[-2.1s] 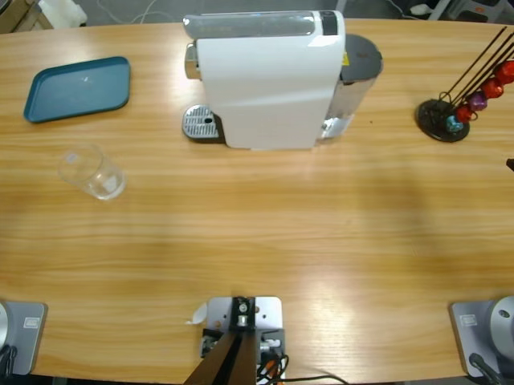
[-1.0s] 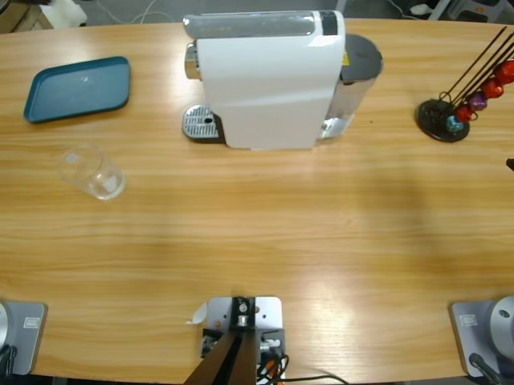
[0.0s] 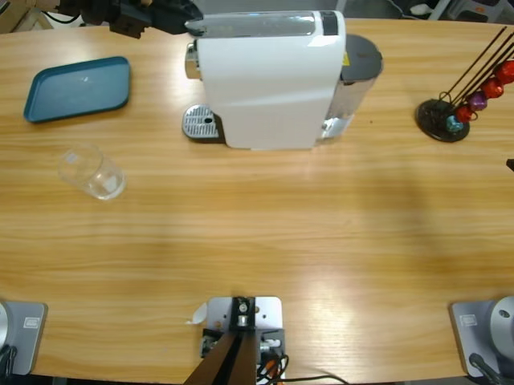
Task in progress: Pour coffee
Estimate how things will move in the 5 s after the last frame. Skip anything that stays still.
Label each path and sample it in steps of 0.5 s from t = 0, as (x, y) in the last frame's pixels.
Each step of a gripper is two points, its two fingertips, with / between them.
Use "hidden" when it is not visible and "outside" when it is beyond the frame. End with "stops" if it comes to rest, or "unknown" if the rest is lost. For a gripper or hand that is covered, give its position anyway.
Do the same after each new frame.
silver coffee machine lever: (249, 25) (249, 25) (249, 25) (251, 24) (274, 18) (311, 8) stops
robot's left gripper: (184, 14)/(184, 13) (174, 19)/(174, 19) (173, 16)/(173, 16) (177, 5)/(177, 5) outside outside (102, 87)/(138, 151) (50, 106)/(90, 157) (48, 119)/(87, 168) (47, 125)/(85, 173) (43, 123)/(81, 171)
robot's right gripper: outside outside outside outside outside outside outside (498, 85)/outside (494, 86)/outside (506, 84)/outside (509, 83)/outside

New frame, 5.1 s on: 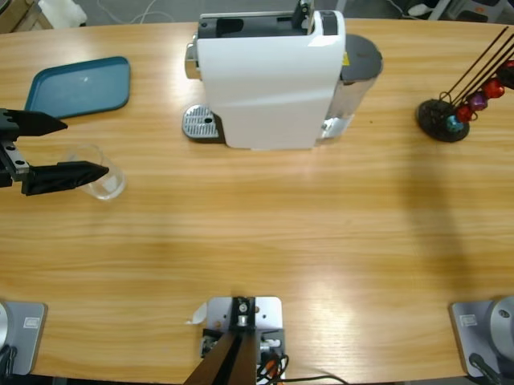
red coffee capsule: (508, 71) (509, 69) (491, 62) (447, 47) (402, 32) (375, 23) hidden hidden hidden (198, 4) (206, 11)
robot's left gripper: (43, 124)/(81, 172) (42, 123)/(80, 171) (41, 130)/(79, 177) (44, 134)/(81, 180) (49, 133)/(86, 178) (51, 138)/(85, 186) (45, 140)/(79, 188) (47, 145)/(80, 193) (48, 146)/(81, 194) (46, 151)/(78, 199) (47, 156)/(79, 204)
robot's right gripper: (511, 82)/outside outside outside outside (501, 32)/(501, 32) (322, 20)/(322, 20) outside (230, 2)/(230, 2) outside outside (232, 14)/(232, 14)

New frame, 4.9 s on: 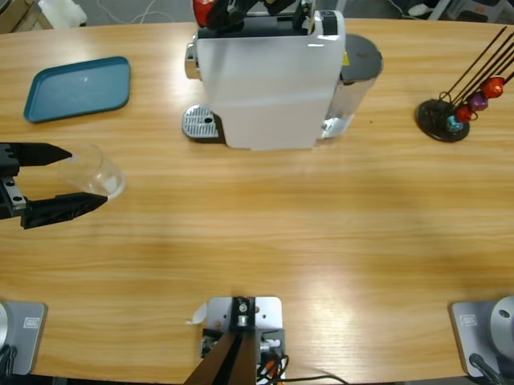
red coffee capsule: (205, 11) (213, 11) (221, 10) hidden hidden hidden hidden hidden hidden hidden hidden
silver coffee machine lever: (311, 8) (311, 8) (311, 8) (311, 8) (311, 8) (311, 8) (311, 8) (302, 7) (279, 5) (245, 16) (247, 26)
robot's left gripper: (47, 155)/(79, 203) (48, 154)/(80, 202) (48, 154)/(80, 202) (48, 154)/(80, 202) (48, 152)/(81, 200) (41, 127)/(75, 176) (7, 99)/(42, 136) outside/(30, 133) outside/(26, 128) outside/(17, 121) outside/(11, 117)
robot's right gripper: (228, 15)/(228, 15) (240, 10)/(240, 10) (240, 18)/(240, 18) (237, 57)/outside (222, 26)/(225, 10) (289, 21)/(289, 21) outside outside outside (210, 15)/(210, 15) (183, 29)/(246, 32)

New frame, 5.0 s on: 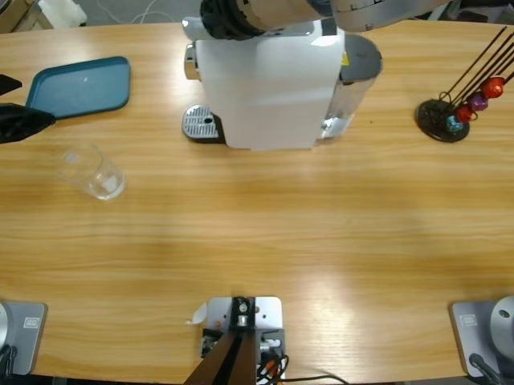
clear glass cup: (92, 172) (92, 172) (92, 172) (92, 172) (92, 172) (100, 155) (130, 119) (163, 103) (177, 105) (192, 107) (192, 107)
robot's left gripper: outside/(11, 117) outside/(25, 114) (1, 173)/(48, 181) (51, 169)/(96, 180) (69, 167)/(92, 174) (77, 170)/(92, 176) (112, 84)/(116, 95) (162, 87)/(164, 98) (184, 88)/(187, 100) (187, 78)/(195, 119) (170, 65)/(180, 107)
robot's right gripper: (183, 29)/(246, 32) outside (338, 72)/(397, 37) (357, 87)/(413, 51) (363, 84)/(420, 51) (374, 92)/(431, 58) (422, 93)/(479, 62) (447, 92)/(505, 58) (447, 96)/(506, 62) stops

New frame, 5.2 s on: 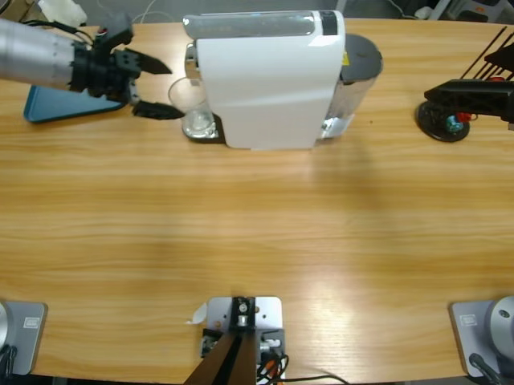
robot's left gripper: (158, 68)/(169, 111) (93, 122)/(112, 178) (56, 131)/(86, 178) (63, 123)/(94, 167) (64, 125)/(95, 169) (64, 125)/(95, 169) (68, 128)/(99, 171) (68, 126)/(100, 169) (69, 130)/(100, 173) stops
robot's right gripper: (449, 99)/(506, 64) outside outside (332, 0)/(332, 0) outside (344, 7)/(344, 7) (345, 8)/(345, 8) (343, 1)/(343, 1) (343, 3)/(343, 3) (341, 8)/(341, 8) (321, 15)/(364, 6)

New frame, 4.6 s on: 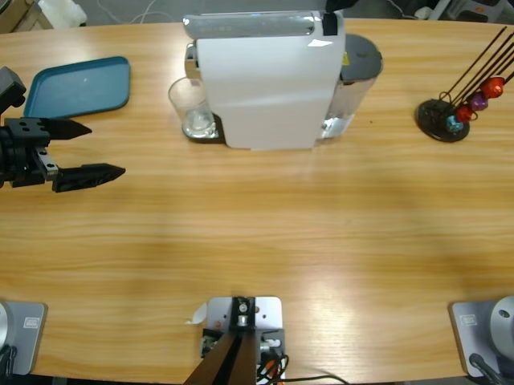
robot's left gripper: (71, 130)/(102, 173) (72, 127)/(103, 170) (76, 125)/(104, 169) (71, 117)/(100, 159) (77, 128)/(101, 174) (77, 128)/(100, 175) (78, 132)/(101, 179) (72, 100)/(100, 143) (80, 98)/(109, 138) stops
robot's right gripper: (342, 12)/(342, 12) outside (395, 106)/(438, 70) (415, 198)/(448, 149) (409, 198)/(441, 146) (406, 199)/(437, 148) stops

